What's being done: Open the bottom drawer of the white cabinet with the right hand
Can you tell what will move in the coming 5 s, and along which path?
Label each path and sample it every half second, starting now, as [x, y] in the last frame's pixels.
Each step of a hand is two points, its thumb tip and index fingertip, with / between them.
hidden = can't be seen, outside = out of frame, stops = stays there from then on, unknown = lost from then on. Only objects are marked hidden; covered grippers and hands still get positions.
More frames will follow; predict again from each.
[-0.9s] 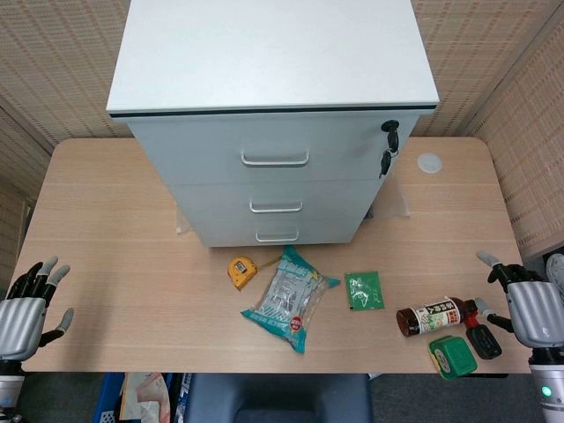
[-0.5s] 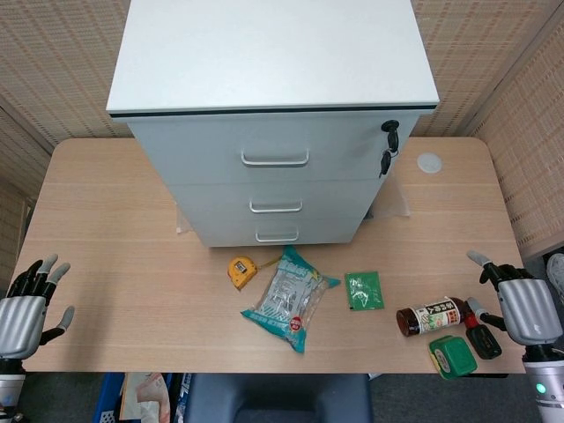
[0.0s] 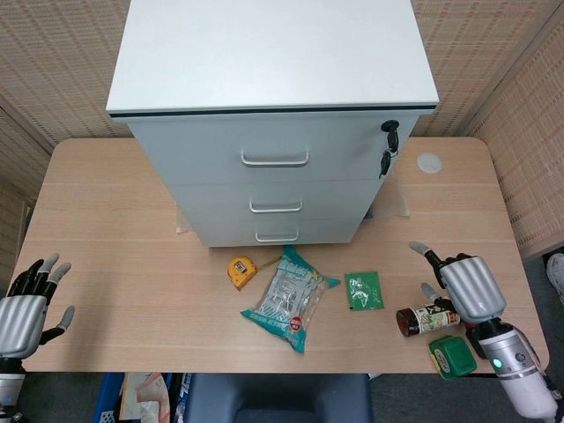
white drawer with handle: [277, 233] [277, 233] [277, 233] [277, 233] [277, 234] [277, 237] [277, 244] [278, 251] [278, 258] [278, 265] [278, 268]
right robot hand: [423, 285]/[411, 244] [362, 266]/[340, 240] [332, 256]/[313, 236] [317, 257]/[297, 235] [311, 260]/[291, 238] [307, 267]/[286, 246] [307, 282]/[285, 262] [308, 297]/[285, 277] [308, 310]/[285, 290] [308, 325]/[283, 305] [313, 332]/[284, 310]

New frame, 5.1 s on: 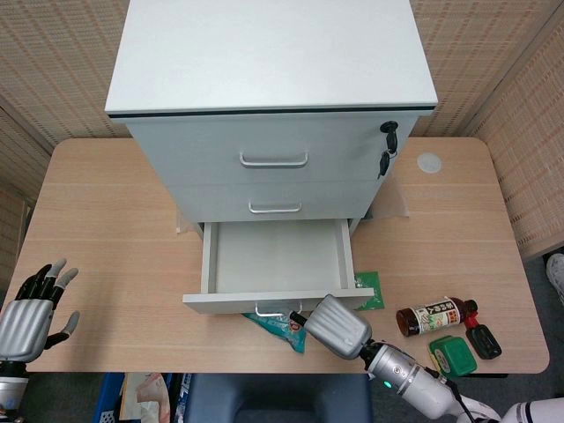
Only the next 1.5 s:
left robot hand: [78, 313]/[76, 270] [78, 309]/[77, 266] [81, 306]/[80, 263] [87, 306]/[86, 263]
right robot hand: [314, 333]/[285, 311] [350, 313]/[310, 274] [457, 277]/[445, 236] [478, 300]/[471, 260]

